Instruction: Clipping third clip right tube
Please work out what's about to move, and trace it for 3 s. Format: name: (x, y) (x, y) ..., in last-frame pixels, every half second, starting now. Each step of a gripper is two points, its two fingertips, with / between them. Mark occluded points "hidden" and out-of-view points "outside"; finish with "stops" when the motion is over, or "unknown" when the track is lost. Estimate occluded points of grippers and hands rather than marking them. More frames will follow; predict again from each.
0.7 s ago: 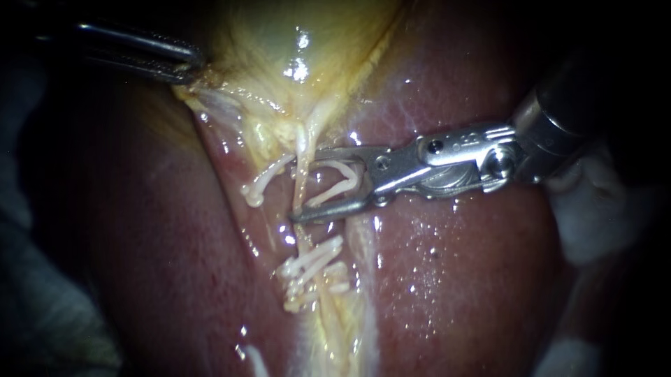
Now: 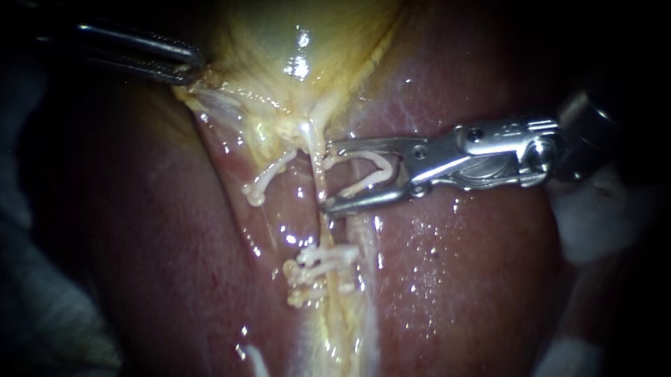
white surgical clip: (360, 174) (356, 165) (344, 169) (324, 181) (310, 191) (308, 194) (306, 196)
right gripper: (321, 208)/(323, 148) (317, 193)/(322, 143) (306, 193)/(312, 154) (286, 204)/(295, 166) (272, 214)/(281, 177) (269, 218)/(275, 181) (266, 220)/(272, 184)

